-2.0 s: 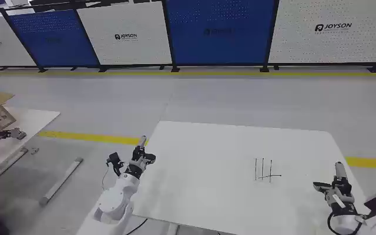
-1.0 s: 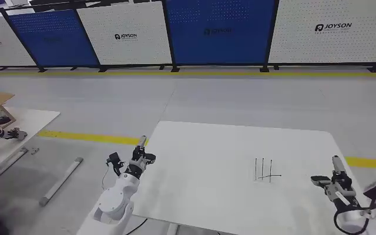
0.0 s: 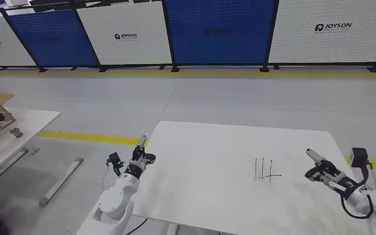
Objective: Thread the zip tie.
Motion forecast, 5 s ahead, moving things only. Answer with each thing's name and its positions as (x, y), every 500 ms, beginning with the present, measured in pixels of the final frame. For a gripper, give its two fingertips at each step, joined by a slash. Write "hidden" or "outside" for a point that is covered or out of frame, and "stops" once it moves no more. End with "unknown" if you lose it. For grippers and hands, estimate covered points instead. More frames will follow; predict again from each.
robot's right gripper: (308, 150)/(307, 171) (286, 161)/(299, 180) (286, 162)/(301, 178) (279, 167)/(298, 178) (279, 167)/(298, 178) (275, 168)/(292, 178) (273, 166)/(290, 179) (267, 164)/(286, 179) (267, 163)/(287, 178) (272, 167)/(284, 177) (274, 169)/(282, 177)

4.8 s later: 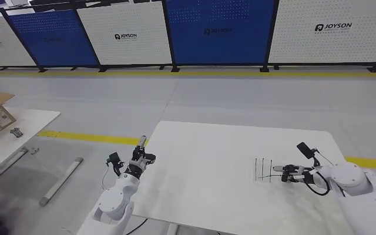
black zip tie: (270, 176) (270, 176) (271, 174) (273, 173) (271, 171) (266, 168) (260, 166) (256, 164) (256, 163) (249, 161) (238, 158)
robot's left gripper: (151, 155)/(144, 135) (151, 155)/(144, 135) (151, 155)/(144, 135) (151, 155)/(144, 135) (151, 155)/(144, 135) (151, 155)/(144, 135) (151, 155)/(144, 135) (151, 155)/(144, 135) (184, 162)/(192, 149) (191, 164)/(198, 149) (208, 173)/(214, 157)
robot's right gripper: (272, 167)/(282, 176) (273, 170)/(281, 178) (277, 174)/(277, 174) (280, 168)/(280, 168) (280, 168)/(280, 168) (272, 168)/(272, 168) (273, 169)/(273, 169) (265, 161)/(265, 162) (265, 161)/(265, 162) (265, 159)/(265, 159) (242, 156)/(242, 156)

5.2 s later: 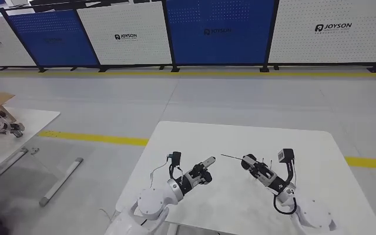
black zip tie: (234, 157) (222, 161) (221, 161) (221, 161) (222, 162) (222, 162) (220, 162) (219, 162) (218, 163) (216, 162) (214, 161)
robot's left gripper: (208, 173)/(214, 157) (216, 174)/(225, 160) (215, 169)/(223, 154) (216, 172)/(225, 157) (217, 170)/(225, 154) (219, 166)/(224, 153) (222, 163)/(224, 157) (224, 161)/(224, 161) (219, 159)/(220, 159) (221, 162)/(221, 162) (214, 159)/(214, 159)
robot's right gripper: (242, 156)/(242, 156) (229, 159)/(229, 159) (228, 159)/(228, 159) (229, 160)/(229, 160) (229, 160)/(229, 160) (229, 160)/(229, 160) (229, 160)/(229, 160) (229, 160)/(229, 160) (245, 155)/(241, 165) (250, 157)/(245, 168) (245, 165)/(248, 173)

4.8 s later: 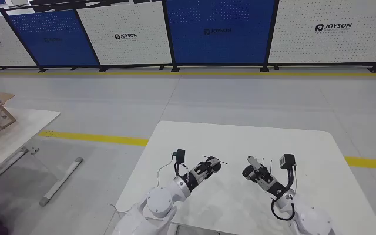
black zip tie: (215, 160) (213, 163) (201, 153) (192, 145) (194, 149) (198, 156) (199, 158) (195, 153) (191, 148) (195, 150) (204, 161)
robot's left gripper: (218, 158)/(218, 158) (216, 165)/(216, 165) (208, 150)/(208, 150) (195, 143)/(194, 143) (202, 149)/(202, 149) (204, 157)/(204, 157) (204, 162)/(204, 162) (206, 161)/(206, 161) (195, 144)/(195, 144) (199, 148)/(199, 148) (209, 162)/(209, 162)
robot's right gripper: (249, 157)/(244, 168) (247, 166)/(250, 174) stops

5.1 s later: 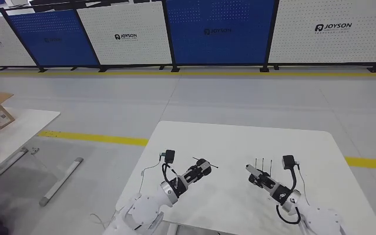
robot's right gripper: (247, 166)/(250, 174) (247, 166)/(250, 174) (247, 166)/(250, 174) (246, 168)/(252, 174) (252, 168)/(267, 171) (252, 167)/(268, 170) (252, 161)/(277, 164) (250, 161)/(276, 163) (247, 166)/(275, 166) (249, 164)/(278, 166) (245, 165)/(274, 165)

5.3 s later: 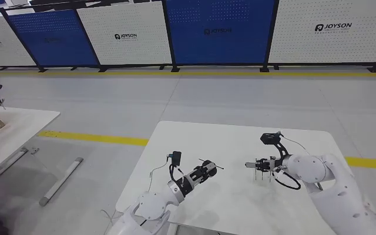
robot's right gripper: (245, 165)/(270, 164) (243, 170)/(267, 168) (245, 166)/(270, 163) (247, 164)/(269, 163) (253, 161)/(270, 164) (255, 163)/(270, 166) (255, 164)/(267, 166) (256, 166)/(265, 168) (258, 166)/(263, 168) (257, 166)/(264, 168) (259, 168)/(259, 168)

